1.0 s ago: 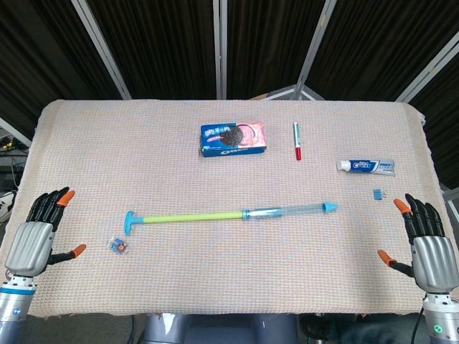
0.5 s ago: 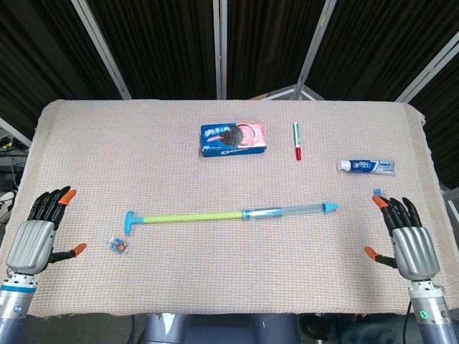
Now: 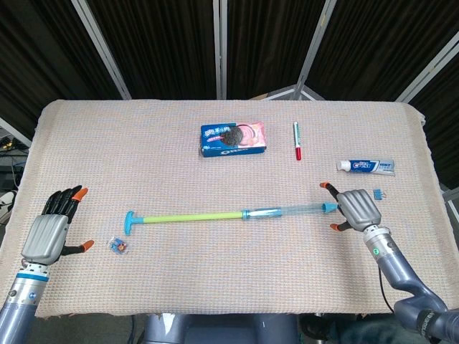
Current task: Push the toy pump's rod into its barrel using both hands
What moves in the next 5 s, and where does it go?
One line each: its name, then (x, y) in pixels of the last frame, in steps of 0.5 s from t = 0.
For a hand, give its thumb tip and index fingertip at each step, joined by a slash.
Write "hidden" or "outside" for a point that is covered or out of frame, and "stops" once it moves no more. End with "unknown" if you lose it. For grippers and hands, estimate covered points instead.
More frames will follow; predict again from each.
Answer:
left robot hand: (93, 242)/(87, 189) (92, 240)/(86, 188) (92, 239)/(86, 188) (92, 239)/(86, 188) (101, 235)/(99, 193) (121, 227)/(126, 204) (135, 226)/(138, 213) (138, 226)/(141, 215) (137, 223)/(140, 214) (142, 215)/(145, 207) (155, 214)/(158, 206)
right robot hand: (331, 226)/(321, 185) (316, 218)/(310, 198) (312, 216)/(307, 201) (311, 216)/(308, 204) (311, 217)/(309, 207) (312, 219)/(309, 209) (310, 220)/(308, 210) (310, 220)/(308, 210) (311, 219)/(309, 209) (307, 217)/(305, 206) (297, 216)/(295, 205)

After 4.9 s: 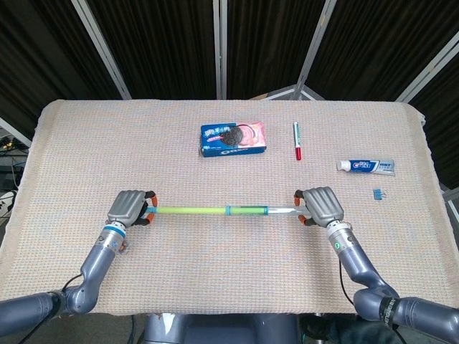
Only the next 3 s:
left robot hand: (153, 214)/(156, 206) (163, 214)/(165, 206) (176, 214)/(179, 206) (182, 215)/(185, 207) (171, 219)/(176, 181) (134, 219)/(133, 169) (92, 236)/(83, 183)
right robot hand: (299, 216)/(297, 205) (291, 216)/(288, 205) (280, 216)/(277, 206) (276, 216)/(274, 206) (282, 225)/(271, 182) (312, 225)/(306, 177) (359, 234)/(364, 183)

